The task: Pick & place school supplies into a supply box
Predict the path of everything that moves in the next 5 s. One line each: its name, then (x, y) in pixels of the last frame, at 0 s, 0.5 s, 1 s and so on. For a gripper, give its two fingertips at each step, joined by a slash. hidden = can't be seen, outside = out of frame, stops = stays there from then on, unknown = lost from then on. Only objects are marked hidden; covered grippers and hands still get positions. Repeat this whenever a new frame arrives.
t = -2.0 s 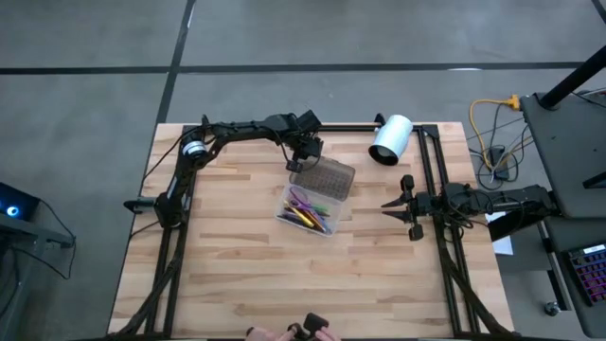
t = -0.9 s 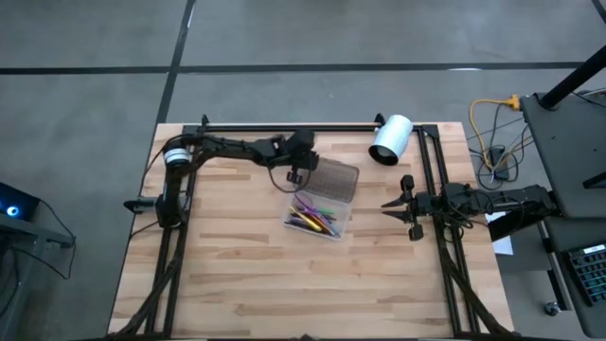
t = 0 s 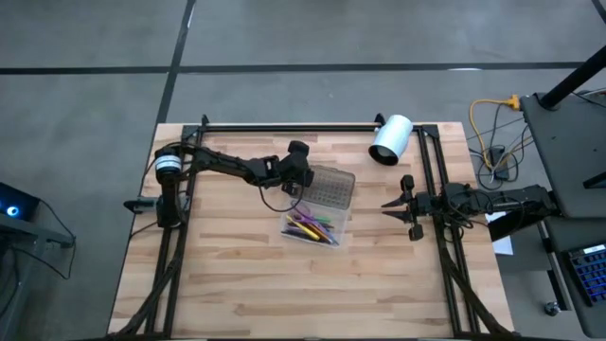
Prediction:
translucent plastic supply box: (318, 206) (318, 207) (318, 208) (317, 208) (316, 207) (315, 204) (314, 206) (312, 208) (311, 210) stops
robot's left gripper: (307, 162)/(307, 162) (308, 163)/(308, 163) (308, 164)/(308, 164) (306, 164)/(306, 164) (303, 161)/(303, 161) (300, 162)/(300, 162) (297, 164)/(297, 164) (293, 169)/(293, 169) (292, 172)/(292, 172) (295, 181)/(295, 181) (293, 181)/(293, 181)

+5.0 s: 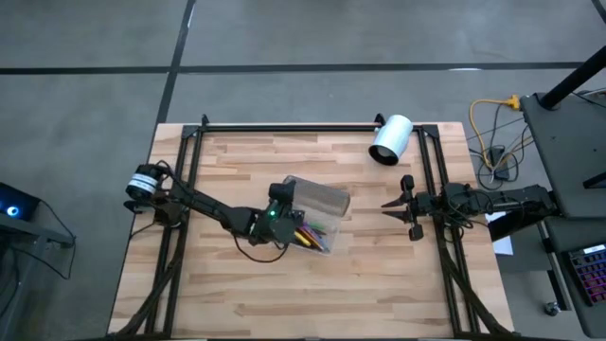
translucent plastic supply box: (312, 214) (312, 220) (311, 225) (310, 229) (309, 233) (309, 239) (309, 243) (312, 243) stops
robot's left gripper: (293, 181)/(293, 181) (292, 190)/(292, 190) (289, 197)/(289, 197) (288, 200)/(288, 200) (286, 208)/(286, 208) (285, 219)/(285, 219) (284, 226)/(284, 226) (287, 232)/(287, 232) (289, 236)/(289, 236) (290, 240)/(290, 241) (290, 238)/(291, 243)

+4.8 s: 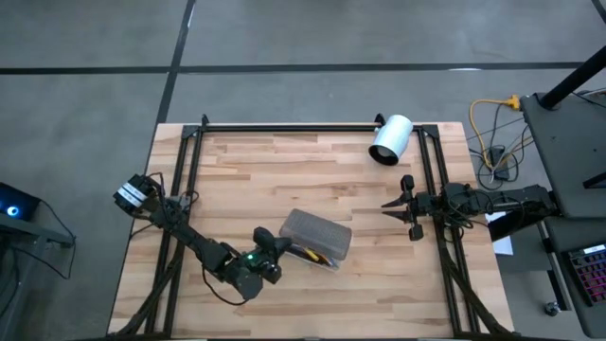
robot's left gripper: (290, 239)/(291, 242) (290, 238)/(291, 243) (290, 238)/(291, 243) (286, 241)/(286, 247) (287, 251)/(286, 258) (294, 245)/(293, 251) (296, 239)/(296, 245) (295, 237)/(295, 243) (299, 226)/(299, 232) (304, 238)/(304, 244) (303, 237)/(302, 243)

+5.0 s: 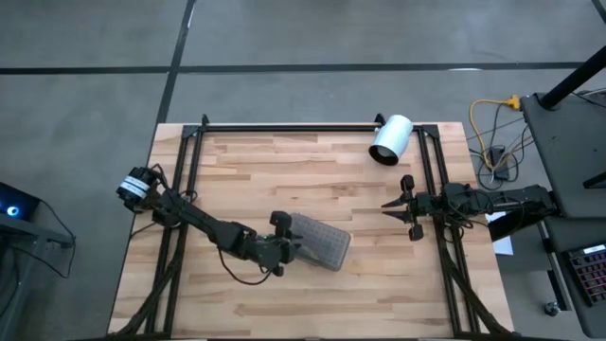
translucent plastic supply box: (314, 242) (316, 242) (320, 245) (321, 245) (322, 242) (313, 225) stops
robot's left gripper: (303, 237)/(302, 243) (301, 237)/(301, 243) (307, 243)/(306, 250) (307, 243)/(306, 250) (307, 237)/(307, 243) (296, 217)/(298, 223) (291, 208)/(293, 213) (291, 208)/(293, 214) (279, 207)/(281, 213) (264, 204)/(266, 210) (257, 213)/(256, 220)

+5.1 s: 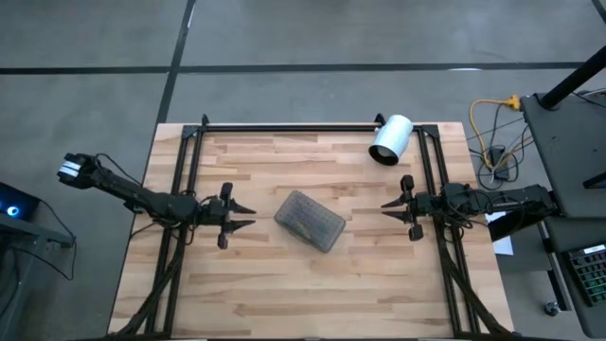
robot's left gripper: (255, 212)/(255, 219) (246, 211)/(245, 218) (244, 228)/(241, 235) (242, 232)/(240, 239) (244, 233)/(241, 240) (246, 235)/(243, 242) (247, 237)/(244, 244) (248, 236)/(245, 243) (207, 276)/(199, 279) stops

